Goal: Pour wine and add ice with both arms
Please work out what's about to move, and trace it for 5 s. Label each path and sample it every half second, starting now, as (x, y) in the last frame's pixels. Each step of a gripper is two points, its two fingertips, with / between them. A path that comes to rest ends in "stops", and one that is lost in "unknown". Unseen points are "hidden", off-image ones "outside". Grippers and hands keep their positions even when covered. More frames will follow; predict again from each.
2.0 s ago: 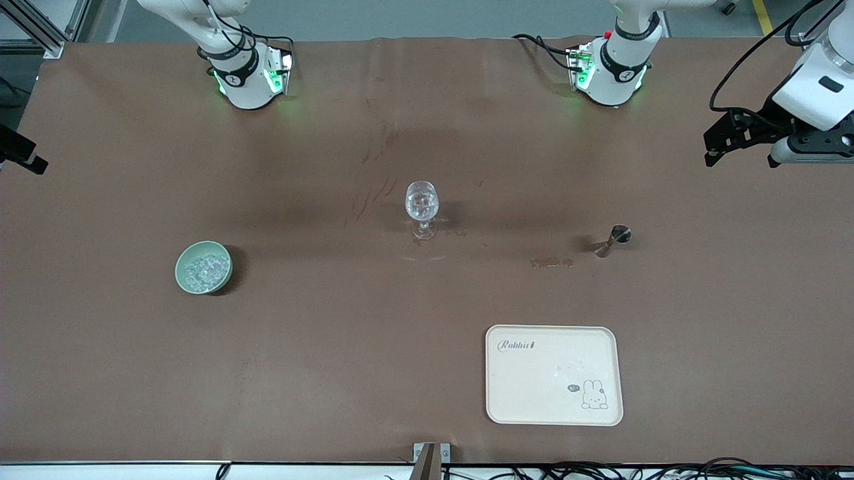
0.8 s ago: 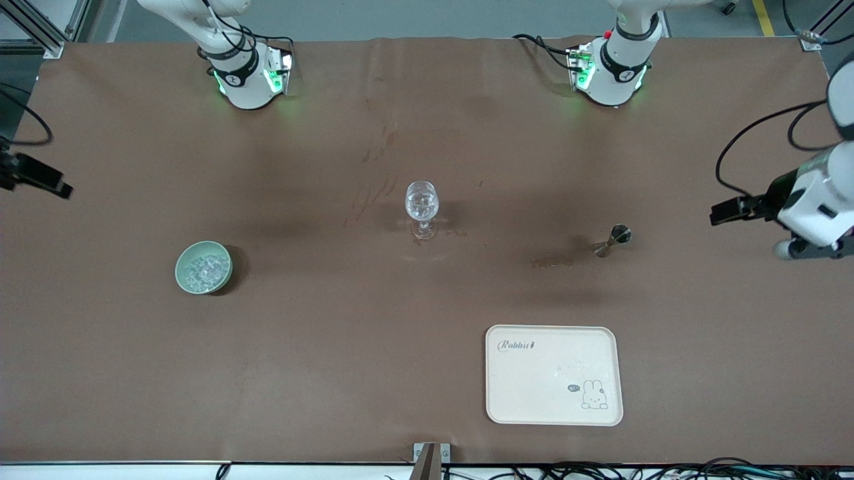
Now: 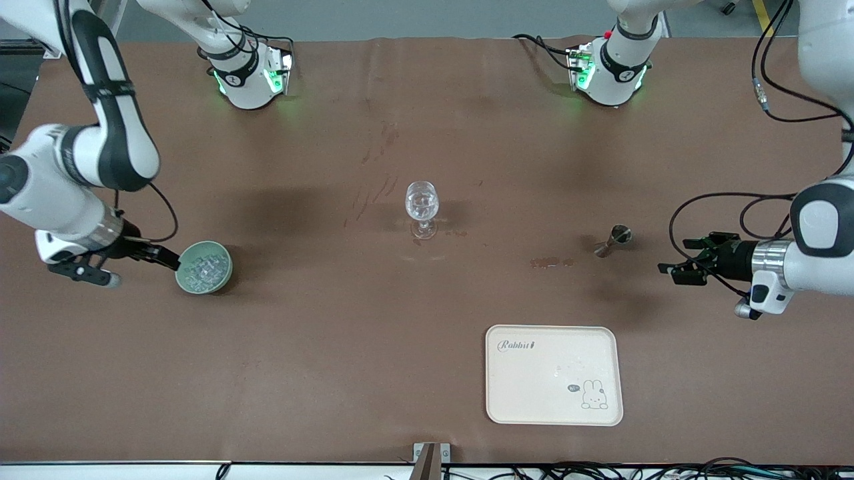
small metal jigger: (614, 240) (614, 240) (614, 240) (614, 240) (614, 240) (614, 240) (597, 249) (540, 243) (481, 212) (444, 182) (435, 178)
robot's left gripper: (660, 268)/(682, 245) (628, 275)/(640, 247) (603, 260)/(613, 236) (601, 256)/(609, 236) (599, 249)/(603, 239) (600, 248)/(603, 241) (584, 255)/(587, 248) (528, 253)/(532, 245) (464, 222)/(469, 214) (449, 191)/(453, 182) (441, 185)/(445, 177)
robot's right gripper: (140, 257)/(175, 266) (173, 266)/(205, 273) (185, 266)/(207, 271) (189, 266)/(210, 270) (194, 266)/(214, 270) (194, 265)/(212, 268) (198, 266)/(209, 268) (177, 270)/(190, 272) (99, 247)/(114, 250) (32, 179)/(51, 183) (34, 176)/(52, 179)

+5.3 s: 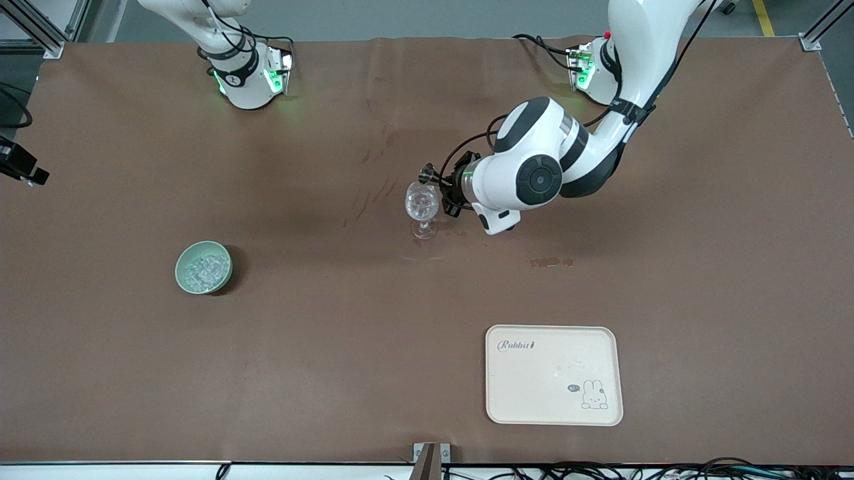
small metal jigger: (428, 176) (427, 178) (426, 185) (450, 210) (524, 290) (560, 331) (574, 348) (584, 361) stops
robot's left gripper: (443, 189)/(446, 180) (443, 189)/(446, 180) (444, 194)/(446, 185) (450, 211)/(452, 202) (524, 301)/(524, 290) (565, 360)/(562, 350) (574, 370)/(571, 362) (579, 373)/(574, 363) (613, 386)/(599, 349) (681, 349)/(686, 310) (688, 296)/(719, 267)
robot's right gripper: (27, 176)/(45, 179) (29, 176)/(48, 179) (29, 176)/(48, 179) (57, 175)/(75, 178) (199, 159)/(217, 163) (332, 167)/(347, 172) (381, 178)/(395, 183) (399, 186)/(412, 191) (406, 191)/(419, 196) stops

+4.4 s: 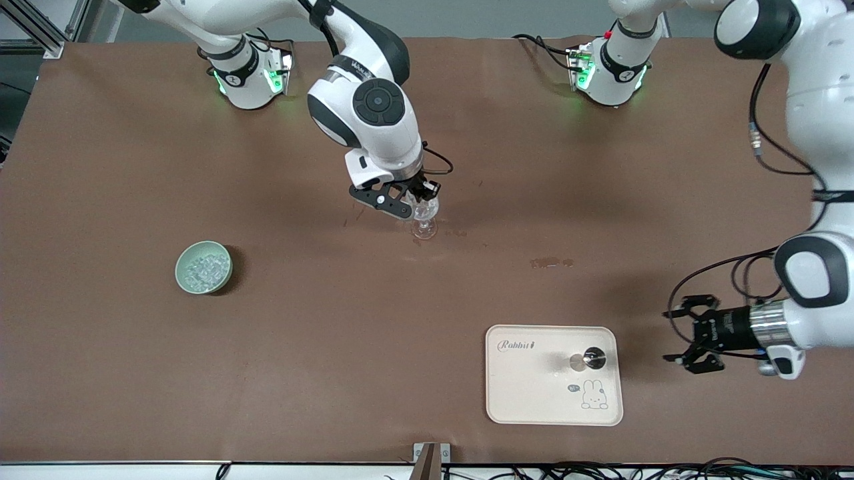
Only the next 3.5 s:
robot's left gripper: (664, 359)/(662, 319) (683, 313)/(706, 279) (718, 259)/(771, 248) (701, 202)/(764, 200) (692, 157)/(750, 154) (699, 151)/(756, 153) (705, 152)/(763, 154) (716, 152)/(774, 153)
robot's right gripper: (406, 192)/(419, 197) (407, 193)/(421, 199) (403, 192)/(425, 200) (342, 205)/(382, 224) (145, 215)/(197, 233) (14, 189)/(71, 202) outside/(31, 184) outside/(39, 183)

